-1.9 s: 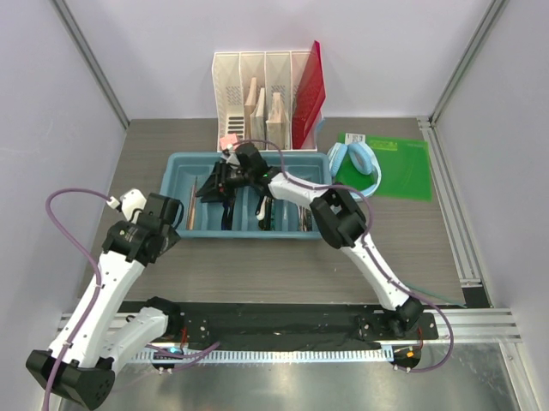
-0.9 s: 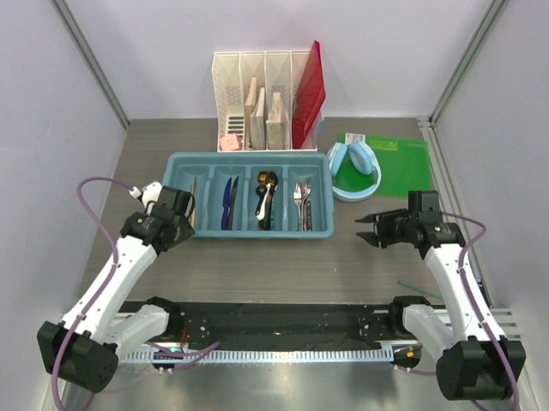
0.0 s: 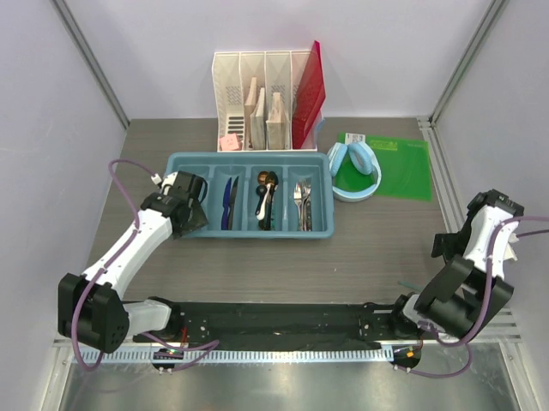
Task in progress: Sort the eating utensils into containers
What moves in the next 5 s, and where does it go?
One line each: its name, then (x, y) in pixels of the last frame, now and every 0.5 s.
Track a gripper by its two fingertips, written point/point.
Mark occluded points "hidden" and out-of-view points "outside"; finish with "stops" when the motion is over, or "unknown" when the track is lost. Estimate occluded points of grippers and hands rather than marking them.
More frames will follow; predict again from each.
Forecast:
robot's left gripper: (184, 232)/(200, 225) (185, 232)/(200, 226) (194, 213)/(207, 207) (192, 222)/(206, 217) (196, 221)/(209, 216) (198, 217)/(210, 212) (199, 218)/(211, 213) (202, 218)/(214, 213) (203, 219)/(215, 214) stops
robot's right gripper: (435, 258)/(441, 281) (426, 273)/(434, 294) (431, 270)/(440, 293) (430, 283)/(441, 301) (432, 286)/(439, 300) (442, 296)/(447, 310) (446, 291)/(449, 304) (443, 285)/(446, 298) (431, 279)/(435, 293) stops

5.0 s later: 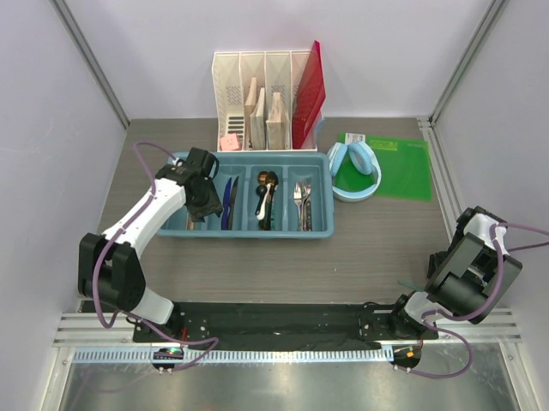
robot's left gripper: (206, 220)/(218, 215) (208, 221)/(219, 217) (212, 219)/(224, 215) (269, 206)/(281, 205) (332, 230)/(342, 234) (364, 259)/(373, 265) (330, 228)/(341, 230) (271, 195)/(282, 191) (257, 197)/(268, 192) (263, 188)/(273, 182) (267, 190)/(278, 185)
robot's right gripper: (430, 279)/(434, 291) (425, 276)/(429, 291) (427, 277)/(432, 291) (431, 267)/(435, 282) (439, 231)/(441, 248) (430, 229)/(432, 246) (416, 257)/(419, 274) (414, 263)/(414, 284) (422, 272)/(422, 293) (435, 284)/(433, 300) (444, 280)/(440, 298)

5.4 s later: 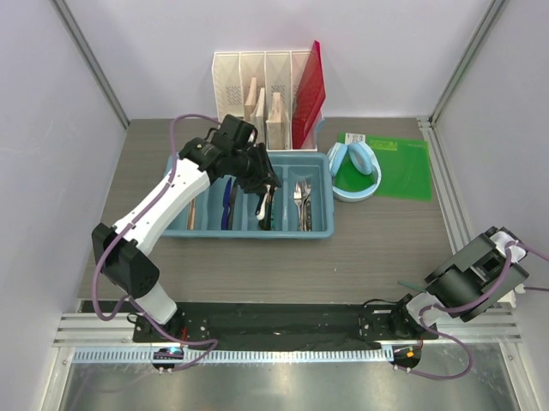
robot's left gripper: (269, 190)/(280, 185) (271, 192)/(282, 187) (274, 194)/(285, 190) (275, 194)/(286, 190) (275, 195)/(286, 191) (276, 195)/(286, 190) (280, 194)/(290, 189) stops
robot's right gripper: (443, 285)/(439, 304) (443, 285)/(440, 304) (442, 283)/(441, 302) (442, 281)/(444, 298) (444, 276)/(451, 295) (439, 270)/(439, 291) (441, 262)/(442, 283) (441, 267)/(440, 289) (436, 272)/(437, 295) (438, 273)/(442, 296) (442, 278)/(448, 301)

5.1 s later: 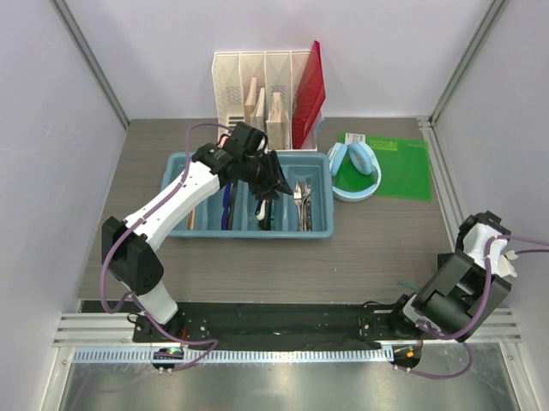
robot's left gripper: (281, 197)/(292, 193) (282, 197)/(292, 193) (282, 198)/(293, 193) (283, 199)/(293, 194) (285, 200)/(295, 196) (287, 199)/(297, 194) (287, 199)/(297, 194) (286, 200)/(296, 195) (287, 201)/(297, 196) (294, 205)/(305, 200) (295, 205)/(305, 201)
robot's right gripper: (441, 277)/(448, 301) (439, 263)/(444, 287) (421, 267)/(422, 287) (413, 268)/(414, 286) (416, 273)/(418, 290) (424, 279)/(426, 294) (428, 260)/(431, 278) (421, 263)/(422, 280) (420, 273)/(422, 288) (431, 278)/(434, 293) (444, 283)/(448, 300)

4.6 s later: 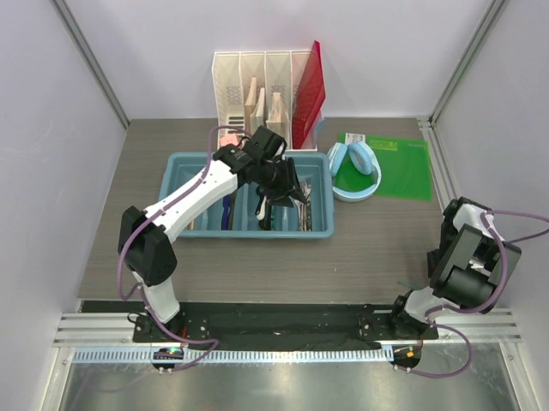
teal chopstick: (432, 294) (432, 294) (432, 294) (432, 294) (433, 293) (433, 292) (434, 287) (435, 273) (435, 263) (429, 241) (421, 213)
robot's left gripper: (295, 205)/(305, 201) (295, 205)/(305, 201) (295, 205)/(305, 201) (294, 205)/(305, 201) (293, 207)/(304, 203) (293, 208)/(303, 204) (293, 208)/(303, 204) (293, 208)/(303, 204) (293, 208)/(303, 205) (293, 207)/(302, 203) (246, 193)/(255, 188)
robot's right gripper: (432, 278)/(436, 293) (443, 285)/(448, 301) (442, 286)/(448, 303) (441, 285)/(445, 303) (440, 277)/(442, 297) (441, 275)/(443, 296) (440, 274)/(444, 294) (434, 260)/(440, 277) (434, 259)/(434, 260) (424, 248)/(424, 249) (419, 218)/(419, 218)

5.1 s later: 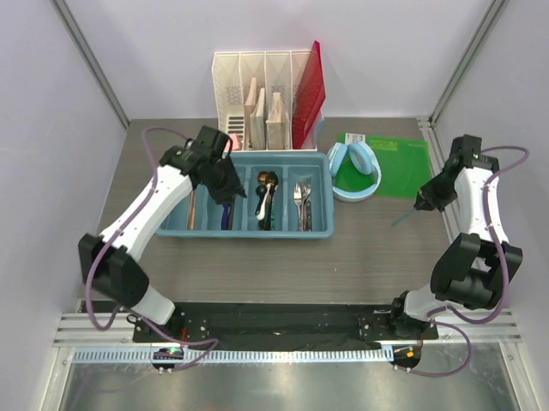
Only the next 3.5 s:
teal chopstick: (419, 206) (332, 191) (245, 175) (214, 181) (199, 194) (189, 202) stops
robot's left gripper: (236, 201)/(246, 196) (199, 214)/(210, 207) (165, 227)/(176, 218) (148, 229)/(159, 217) (147, 227)/(156, 216) (146, 228)/(156, 216) (164, 217)/(176, 208) (186, 200)/(198, 191)
robot's right gripper: (416, 207)/(417, 207) (316, 155)/(317, 155) (238, 163)/(239, 164) (192, 189)/(193, 189) (191, 191)/(192, 191) (184, 184)/(192, 190) (224, 160)/(233, 165) (310, 143)/(326, 152)

